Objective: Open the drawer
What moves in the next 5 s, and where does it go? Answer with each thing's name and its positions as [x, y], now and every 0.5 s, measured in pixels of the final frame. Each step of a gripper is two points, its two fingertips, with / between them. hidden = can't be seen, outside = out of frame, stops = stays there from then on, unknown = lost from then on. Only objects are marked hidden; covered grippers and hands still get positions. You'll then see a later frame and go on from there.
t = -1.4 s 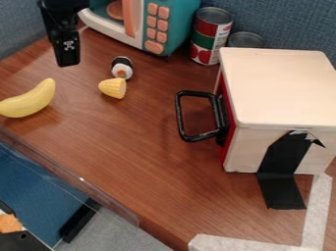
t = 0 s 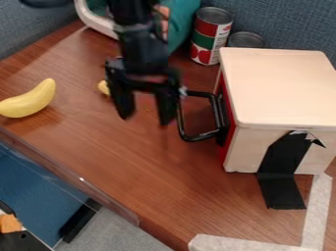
wooden drawer with red front: [261, 116] [261, 116] [261, 116] [261, 116] [254, 116] [233, 115] [211, 115] [202, 116] [192, 117] stops
red toy fruit: hidden hidden hidden hidden hidden [224, 98] [200, 98] [189, 99] [178, 100] stops
blue cloth: hidden hidden hidden hidden hidden hidden [220, 106] [210, 106] [200, 106] stops
black robot gripper: [125, 118]/[165, 124] [149, 121]/[191, 122] [160, 116]/[200, 114] [164, 127]/[197, 123] [161, 133]/[179, 131] [144, 132]/[154, 130] [118, 133]/[133, 131] [101, 137]/[127, 134] [85, 140]/[121, 136] [96, 107]/[134, 112] [107, 74]/[148, 88]

